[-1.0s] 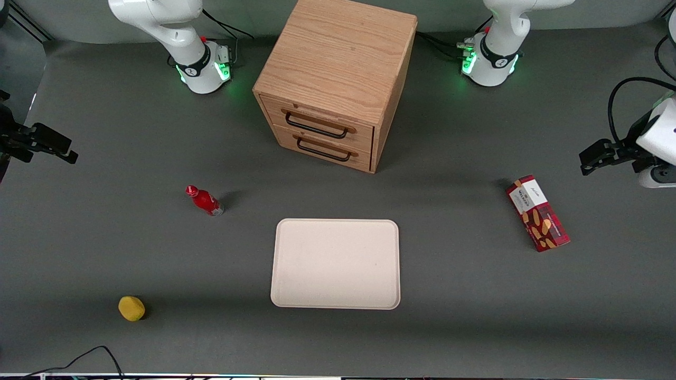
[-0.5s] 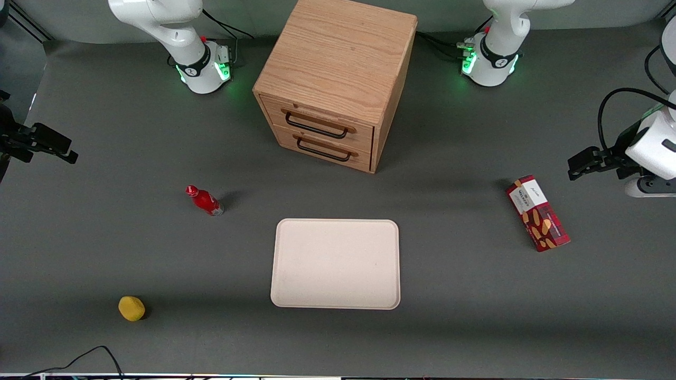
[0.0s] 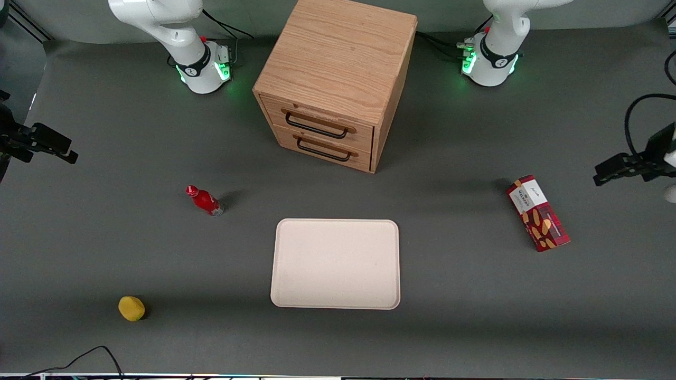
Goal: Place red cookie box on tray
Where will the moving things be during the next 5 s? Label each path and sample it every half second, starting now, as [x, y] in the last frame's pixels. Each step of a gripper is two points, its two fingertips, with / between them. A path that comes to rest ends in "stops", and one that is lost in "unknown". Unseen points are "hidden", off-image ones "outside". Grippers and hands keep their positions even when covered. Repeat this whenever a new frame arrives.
red cookie box: [538, 213] [538, 213] [538, 213] [538, 213] [538, 213] [538, 213] [538, 213] [536, 212] [551, 198] [551, 186] [529, 181]
gripper: [596, 182]/[640, 178] [601, 211]/[641, 205] [575, 220]/[609, 213] [538, 226]/[567, 217] [532, 231]/[559, 223] [529, 229]/[554, 221] [532, 223]/[553, 216] [538, 220]/[546, 218] [547, 208]/[554, 206] [580, 190]/[588, 188] [558, 184]/[566, 181]

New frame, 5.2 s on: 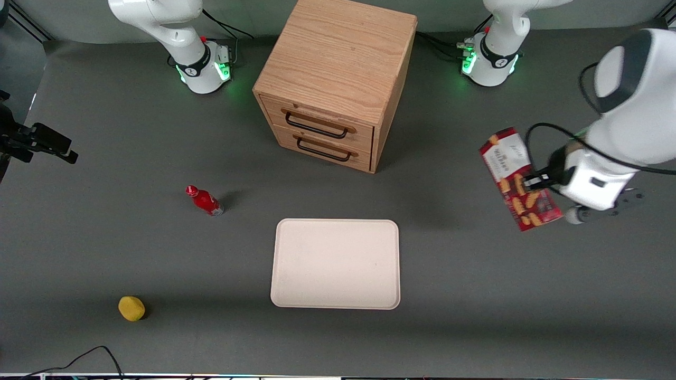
red cookie box: [521, 179] [441, 196] [407, 217] [379, 242] [379, 256] stops
gripper: [524, 189]/[532, 186] [441, 206]/[449, 203] [390, 216]/[397, 214] [375, 247]/[382, 246] [375, 258]/[383, 257] [374, 259]/[382, 258] [371, 263]/[389, 261] [378, 268]/[409, 264] [404, 245]/[439, 240] [455, 223]/[496, 221] [534, 194]/[578, 193]

